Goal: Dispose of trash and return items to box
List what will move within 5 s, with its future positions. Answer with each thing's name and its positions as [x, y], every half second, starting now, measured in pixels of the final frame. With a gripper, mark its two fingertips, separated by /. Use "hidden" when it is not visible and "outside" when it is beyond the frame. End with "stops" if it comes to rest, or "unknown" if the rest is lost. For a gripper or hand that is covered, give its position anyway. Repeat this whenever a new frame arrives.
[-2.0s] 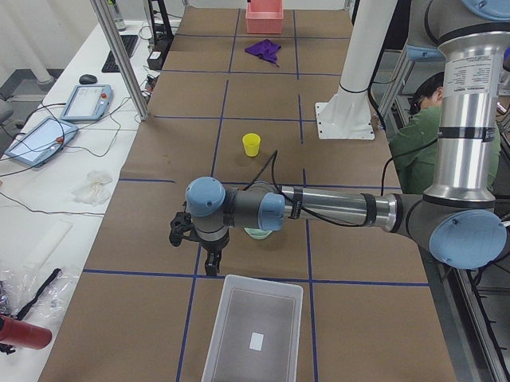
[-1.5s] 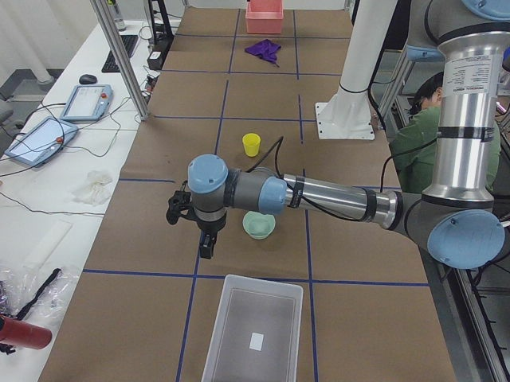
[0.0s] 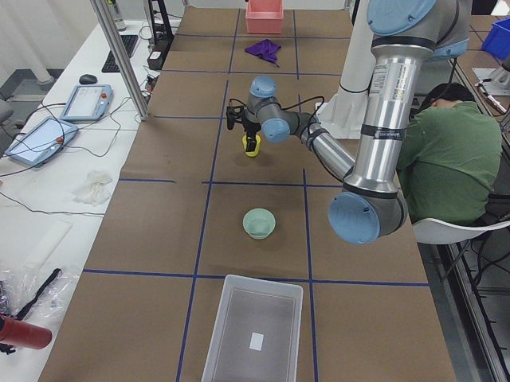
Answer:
yellow cup: [251, 145] [251, 145] [252, 145] [252, 144] [242, 139] [229, 132] [213, 132] [194, 151] [176, 172] [180, 218] [184, 265]
purple cloth: [264, 51] [264, 51] [264, 51] [264, 51] [264, 51] [264, 51] [264, 51] [264, 51] [264, 50] [263, 44] [262, 37]
robot's left gripper: [248, 152]/[246, 133] [253, 155]/[251, 138] [255, 158]/[253, 143] [254, 153]/[254, 148] [249, 145]/[249, 144] [231, 132]/[231, 132] [212, 136]/[212, 135] [192, 151]/[193, 151] [169, 174]/[170, 174] [153, 200]/[153, 199] [158, 268]/[159, 267]
robot's right gripper: [247, 3]/outside [247, 3]/outside [247, 3]/outside [247, 3]/outside [247, 4]/outside [251, 17]/[252, 12] [261, 36]/[262, 29] [265, 45]/[265, 37] [267, 47]/[267, 43] [267, 45]/[267, 45] [264, 32]/[264, 32]

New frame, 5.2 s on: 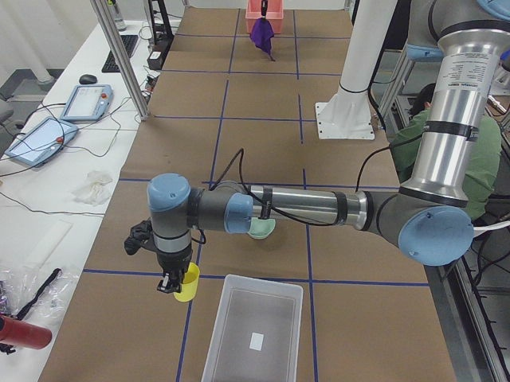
yellow cup: [186, 282] [213, 292] [240, 302] [252, 305] [252, 301] [253, 297] stops
purple cloth: [262, 35] [261, 25] [260, 16] [260, 10] [260, 8] [260, 7] [261, 5] [262, 5] [260, 11] [259, 15] [259, 15]
robot's left gripper: [175, 288]/[176, 287] [224, 313]/[224, 312] [249, 318]/[249, 317] [251, 307]/[251, 306] [249, 311]/[251, 304] [233, 306]/[243, 279] [218, 269]/[229, 243] [216, 257]/[227, 231] [234, 246]/[242, 222] [247, 241]/[252, 218] [256, 247]/[259, 226]
robot's right gripper: [264, 25]/[264, 25] [264, 10]/[264, 10] outside outside outside outside outside outside outside outside outside

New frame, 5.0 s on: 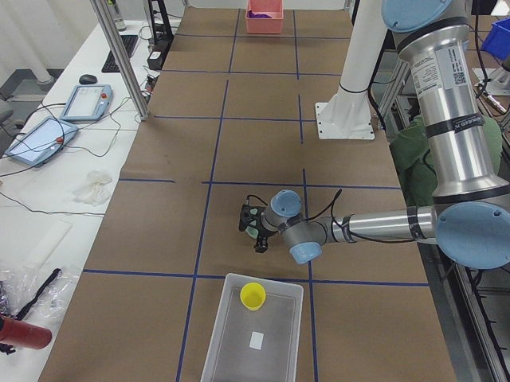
pale green bowl: [259, 224] hidden hidden hidden hidden hidden hidden hidden hidden [249, 366] [249, 366]
robot's left gripper: [257, 248]/[259, 227] [257, 244]/[258, 234] [264, 229]/[264, 228] [267, 215]/[267, 214] [251, 225]/[252, 225] [216, 251]/[216, 250] [219, 314]/[219, 313] [239, 355]/[239, 354] [241, 376]/[241, 360] [211, 359]/[219, 322] [199, 318]/[211, 286]
robot's right gripper: outside outside outside outside [260, 3]/outside [258, 3]/outside stops

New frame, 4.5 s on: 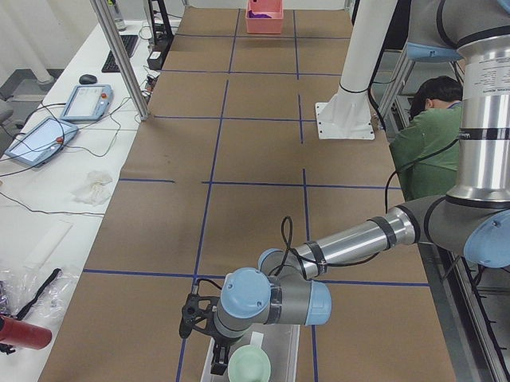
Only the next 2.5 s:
robot's left gripper: [211, 359]/[219, 322] [199, 318]/[211, 286] [209, 287]/[221, 260] [216, 284]/[225, 255] stops

